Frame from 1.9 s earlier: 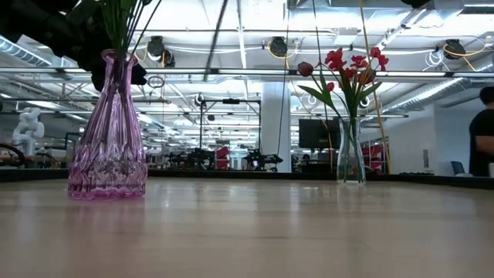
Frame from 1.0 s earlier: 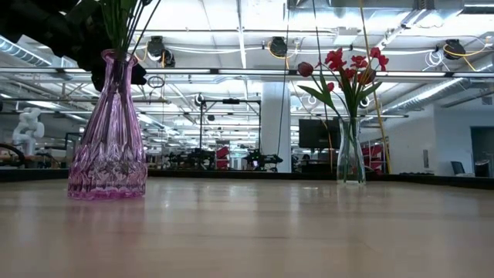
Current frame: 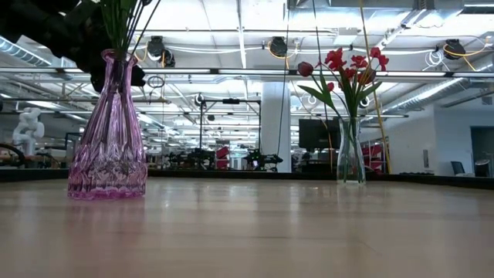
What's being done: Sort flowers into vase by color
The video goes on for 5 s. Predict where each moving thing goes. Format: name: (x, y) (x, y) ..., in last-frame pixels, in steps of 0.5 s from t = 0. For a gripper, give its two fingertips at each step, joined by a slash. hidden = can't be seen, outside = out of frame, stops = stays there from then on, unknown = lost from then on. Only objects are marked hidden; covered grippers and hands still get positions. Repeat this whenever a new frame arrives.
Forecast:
purple glass vase: (110, 133) (111, 133) (112, 134) (115, 136) (122, 138) (133, 141) (143, 143) (133, 142) (137, 143) (140, 143) (141, 143)
robot's left gripper: (144, 83)/(143, 75) (143, 84)/(142, 76) (143, 84)/(142, 76) (143, 84)/(142, 76) (140, 82)/(136, 73) (137, 83)/(134, 74) (137, 84)/(133, 75) (136, 111)/(132, 105) (151, 117)/(147, 111) stops

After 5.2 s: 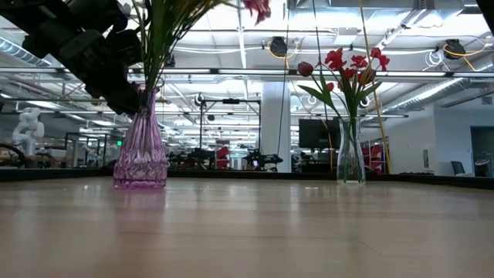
purple glass vase: (142, 143) (142, 143) (144, 143) (145, 144) (147, 144) (147, 144) (152, 144) stops
pink tulip with long green stem: hidden hidden hidden hidden hidden hidden (297, 92) (308, 121) (309, 171) (305, 191) (305, 191)
robot's left gripper: (150, 116)/(145, 110) (143, 123)/(138, 117) (144, 122)/(139, 117) (144, 122)/(139, 116) (144, 122)/(139, 117) (144, 122)/(139, 117) (146, 120)/(142, 114) (155, 110)/(151, 103) stops
robot's right gripper: outside outside outside outside outside outside (303, 42)/(303, 42) (257, 135)/(257, 135) (260, 125)/(263, 129) (359, 158)/(351, 154) (396, 126)/(391, 137)

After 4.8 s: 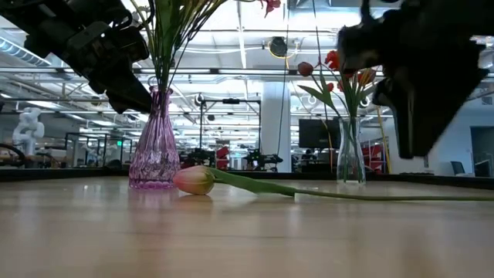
robot's left gripper: (155, 110)/(152, 103) (155, 110)/(152, 103) (156, 109)/(152, 102) (156, 109)/(152, 102) (155, 109)/(152, 101) (155, 109)/(152, 101) (155, 109)/(151, 101) (154, 107)/(149, 99) (161, 106)/(153, 106) (158, 115)/(147, 114) (159, 117)/(148, 116)
robot's right gripper: (415, 159)/(405, 161) (394, 152)/(387, 160) (399, 220)/(396, 219) (448, 133)/(448, 133) (395, 24)/(395, 24) outside outside outside outside (138, 17)/(138, 17) outside

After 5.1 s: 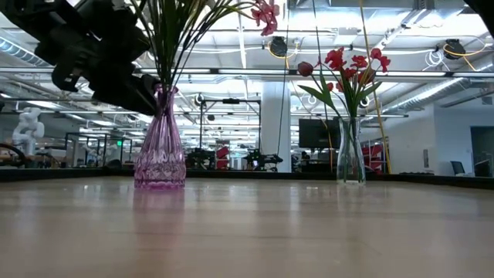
purple glass vase: (161, 144) (164, 144) (168, 143) (174, 143) stops
pink tulip with long green stem: hidden hidden hidden hidden hidden hidden hidden hidden (288, 43) (171, 27) (104, 17)
robot's left gripper: (162, 114)/(151, 113) (165, 109)/(155, 108) (165, 109)/(155, 108) (165, 109)/(155, 108) (165, 110)/(156, 109) (162, 112)/(153, 109) (146, 106)/(139, 99) (135, 93)/(129, 82) (125, 43)/(113, 24) outside outside
robot's right gripper: outside (146, 4)/(146, 4) (146, 40)/(146, 40) (136, 6)/(136, 6) outside outside outside (288, 7)/(288, 7) (285, 37)/(285, 37) (161, 2)/(161, 2) (95, 6)/(95, 6)

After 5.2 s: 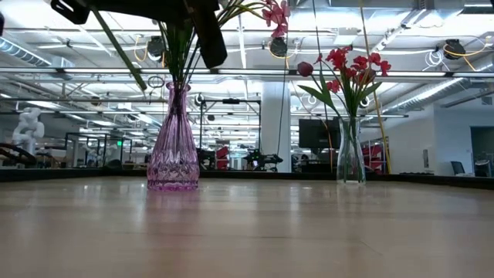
pink tulip with long green stem: (96, 14) hidden (40, 35) (53, 35) (58, 33) (73, 28) (133, 22) (204, 16) (248, 20) (267, 26) (261, 60)
robot's left gripper: outside outside outside outside outside outside outside outside (75, 8)/outside (109, 38)/(98, 24) (128, 49)/(121, 37)
robot's right gripper: (94, 1)/(94, 1) outside outside outside outside outside outside outside outside outside (253, 56)/(253, 56)

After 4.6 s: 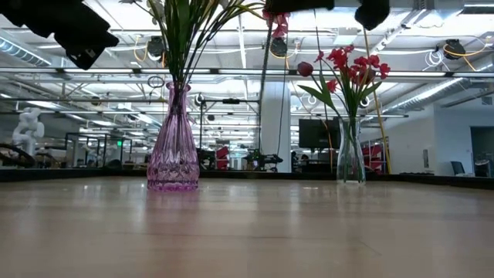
purple glass vase: (174, 143) (174, 143) (174, 143) (174, 143) (174, 143) (172, 143) (174, 143) (176, 143) (181, 143) (186, 144) (188, 144)
pink tulip with long green stem: (270, 27) (259, 68) (224, 19) (214, 18) (204, 16) (193, 19) (182, 19) (176, 31) (183, 34) (190, 37) (193, 39)
robot's left gripper: (115, 41)/(104, 27) (128, 50)/(122, 38) (130, 51)/(123, 39) (130, 52)/(123, 41) (129, 52)/(122, 41) (129, 52)/(122, 41) (129, 52)/(122, 41) (129, 52)/(122, 41) (129, 53)/(122, 42) (123, 54)/(114, 43) (122, 52)/(113, 39)
robot's right gripper: (272, 10)/(272, 10) (240, 45)/(240, 45) outside outside outside outside outside (176, 11)/(177, 12) (175, 11)/(179, 18) (204, 14)/(213, 28) outside

